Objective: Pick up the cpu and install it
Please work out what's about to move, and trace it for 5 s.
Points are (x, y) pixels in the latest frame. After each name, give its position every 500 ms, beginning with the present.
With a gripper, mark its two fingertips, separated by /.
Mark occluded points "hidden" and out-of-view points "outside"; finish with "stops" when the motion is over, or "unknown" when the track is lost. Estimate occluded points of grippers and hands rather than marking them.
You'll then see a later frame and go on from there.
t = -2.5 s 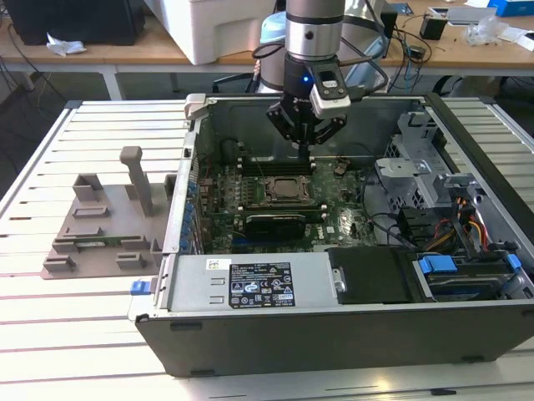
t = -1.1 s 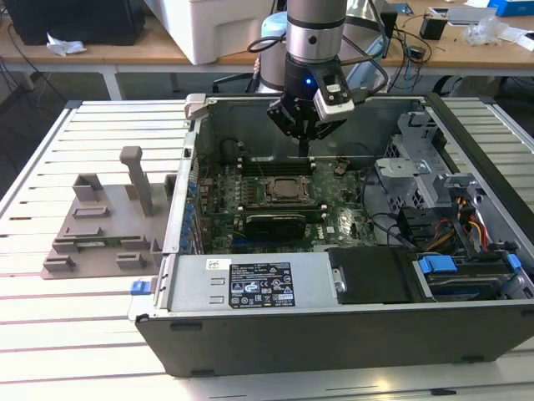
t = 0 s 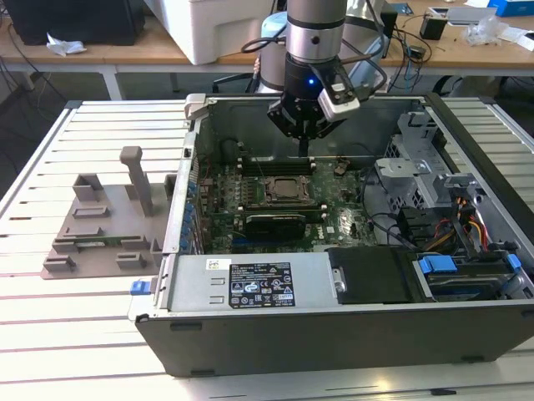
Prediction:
gripper: (302, 154)/(302, 154) (302, 154)/(302, 154) (302, 154)/(302, 154) (302, 154)/(302, 154) (297, 154)/(297, 154) (291, 154)/(291, 154) (288, 154)/(288, 154) (284, 154)/(283, 154) (280, 154)/(280, 154) (277, 154)/(276, 154) (273, 155)/(273, 155)

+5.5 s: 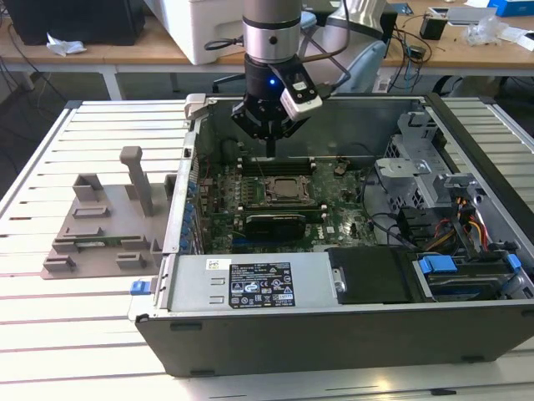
thin metal CPU socket lever: (260, 168) (260, 168) (260, 168) (260, 168) (260, 168) (262, 168) (264, 167) (265, 167) (277, 169) (281, 170) (281, 170)
gripper: (270, 155)/(269, 155) (267, 155)/(267, 155) (262, 155)/(262, 155) (253, 153)/(252, 153) (245, 152)/(245, 152) (244, 152)/(244, 152) (250, 153)/(250, 153) (260, 153)/(260, 153) (272, 154)/(272, 154) stops

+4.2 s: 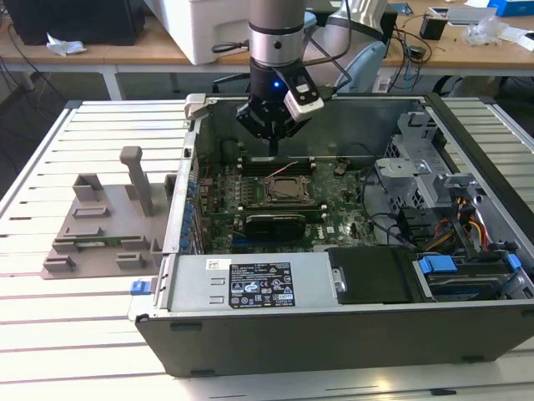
gripper: (273, 154)/(272, 154) (273, 155)/(272, 155) (273, 157)/(272, 157) (273, 159)/(272, 159) (272, 162)/(272, 162) (272, 163)/(272, 163) (272, 166)/(272, 166) (272, 168)/(272, 168) (272, 168)/(272, 168) (275, 169)/(275, 169) (281, 170)/(281, 170)

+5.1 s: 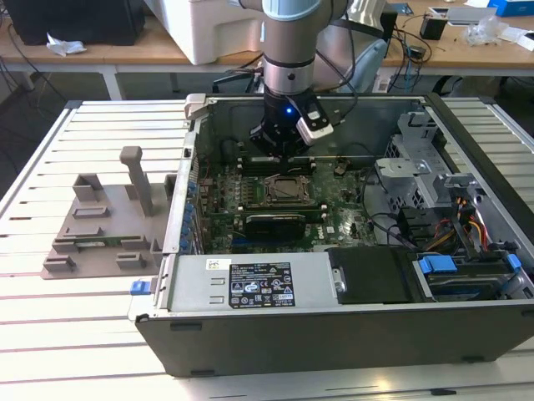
gripper: (282, 170)/(281, 170) (285, 171)/(284, 171) (288, 173)/(288, 173) (290, 174)/(289, 174) (290, 175)/(290, 175) (291, 174)/(290, 174) (290, 175)/(290, 175) (291, 175)/(291, 175) (291, 174)/(291, 174) (292, 172)/(292, 172) (293, 178)/(293, 178)

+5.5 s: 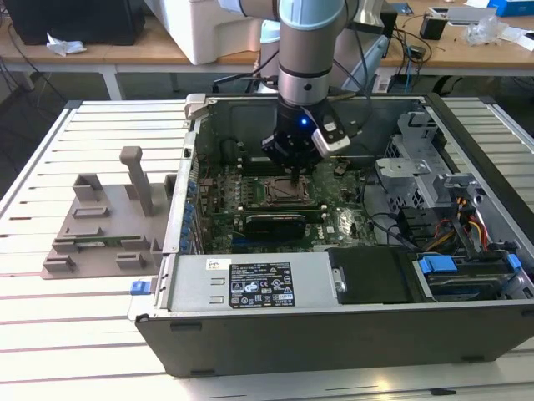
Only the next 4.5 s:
gripper: (293, 182)/(293, 182) (294, 185)/(294, 185) (295, 180)/(294, 180) (296, 170)/(296, 170) (297, 161)/(297, 161) (297, 161)/(297, 161) (298, 164)/(297, 164) (298, 166)/(298, 166) (299, 169)/(298, 169) (299, 172)/(299, 172)

